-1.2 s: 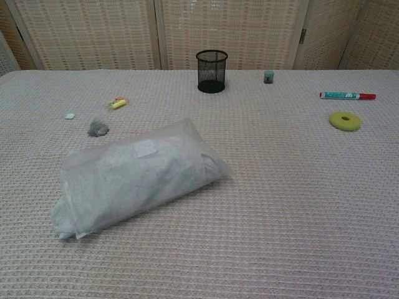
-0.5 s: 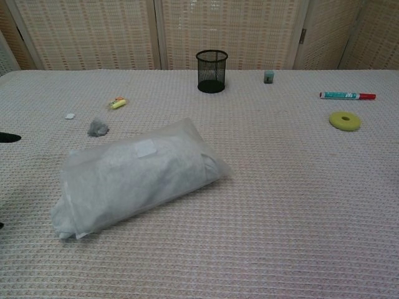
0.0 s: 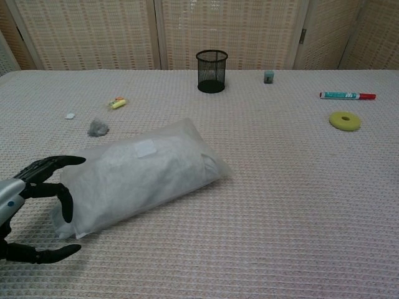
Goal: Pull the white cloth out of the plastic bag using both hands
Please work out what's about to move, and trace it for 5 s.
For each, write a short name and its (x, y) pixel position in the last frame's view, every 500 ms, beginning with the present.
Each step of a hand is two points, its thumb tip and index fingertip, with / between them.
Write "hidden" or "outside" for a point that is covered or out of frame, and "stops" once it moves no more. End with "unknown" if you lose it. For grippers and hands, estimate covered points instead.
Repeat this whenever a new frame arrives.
white cloth: (137, 180) (137, 180) (137, 180) (137, 179) (138, 178) (139, 179) (136, 177) (135, 176) (134, 175) (134, 175) (123, 173)
translucent plastic bag: (140, 177) (140, 177) (140, 177) (141, 177) (141, 177) (142, 177) (139, 175) (138, 174) (137, 173) (141, 172) (182, 163)
left robot hand: (80, 247)/(68, 222) (77, 248)/(62, 225) (74, 240)/(57, 223) (71, 228)/(53, 226) (65, 220)/(46, 232) (65, 221)/(44, 233) (59, 209)/(38, 221) (57, 203)/(36, 216) (55, 200)/(35, 213) (53, 196)/(32, 208) (22, 169)/(12, 178)
right robot hand: outside outside outside outside outside (320, 201)/(301, 151) (251, 177)/(250, 163) (225, 178)/(226, 167) (221, 177)/(225, 169) (224, 173)/(229, 168) (262, 155)/(267, 152)

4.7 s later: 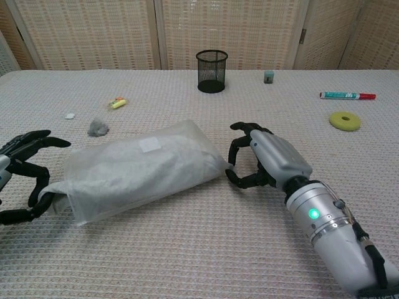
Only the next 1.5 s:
white cloth: (135, 174) (115, 171) (90, 171) (90, 171)
translucent plastic bag: (143, 171) (207, 158) (281, 156) (294, 164)
left robot hand: (51, 193)/(31, 206) (2, 153)/(0, 159) outside outside
right robot hand: (226, 170)/(231, 167) (286, 145)/(291, 141) (365, 135)/(370, 132) outside

